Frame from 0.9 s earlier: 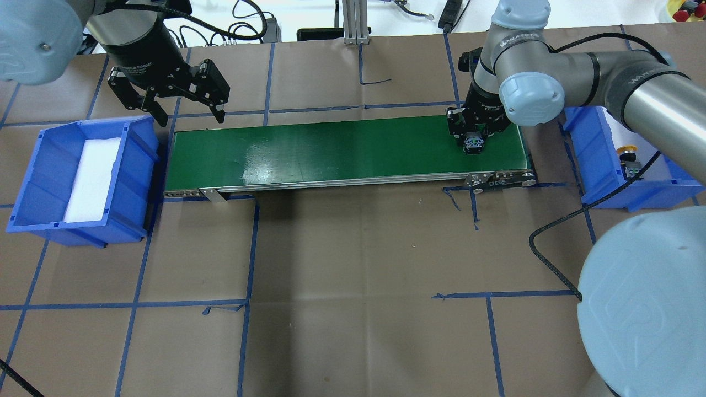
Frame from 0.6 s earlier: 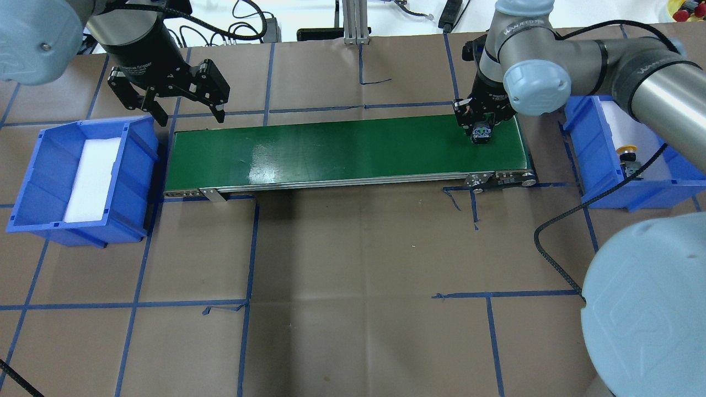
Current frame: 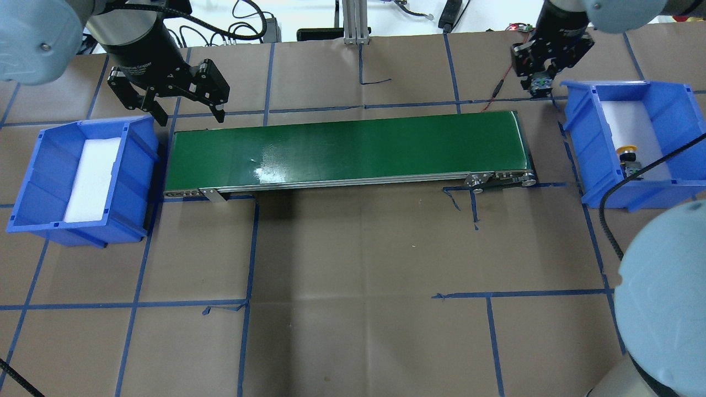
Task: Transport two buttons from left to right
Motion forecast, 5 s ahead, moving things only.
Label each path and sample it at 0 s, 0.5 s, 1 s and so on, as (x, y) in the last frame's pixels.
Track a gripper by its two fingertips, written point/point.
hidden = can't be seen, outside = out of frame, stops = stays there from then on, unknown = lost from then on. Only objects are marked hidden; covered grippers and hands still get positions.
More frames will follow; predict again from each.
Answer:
red-capped push button: (541, 83) (634, 68) (646, 82) (642, 102) (629, 118) (624, 123) (622, 122) (620, 121) (619, 120) (619, 120) hidden
robot's right gripper: (526, 87)/(546, 84) (622, 69)/(643, 66) (643, 77)/(662, 74) (631, 107)/(648, 104) (618, 123)/(634, 120) (613, 127)/(629, 125) (605, 117)/(636, 113) (629, 88)/(670, 81) (629, 69)/(679, 61) (516, 100)/(577, 103) (449, 159)/(509, 162)

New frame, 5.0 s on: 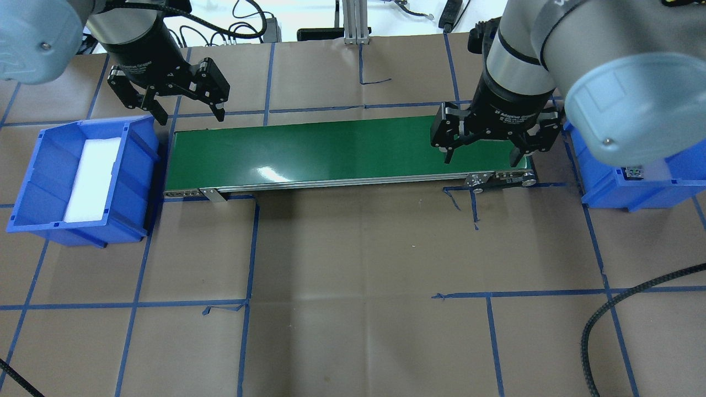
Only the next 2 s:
robot's right gripper: (450, 159)/(510, 162) (463, 156)/(523, 154) stops

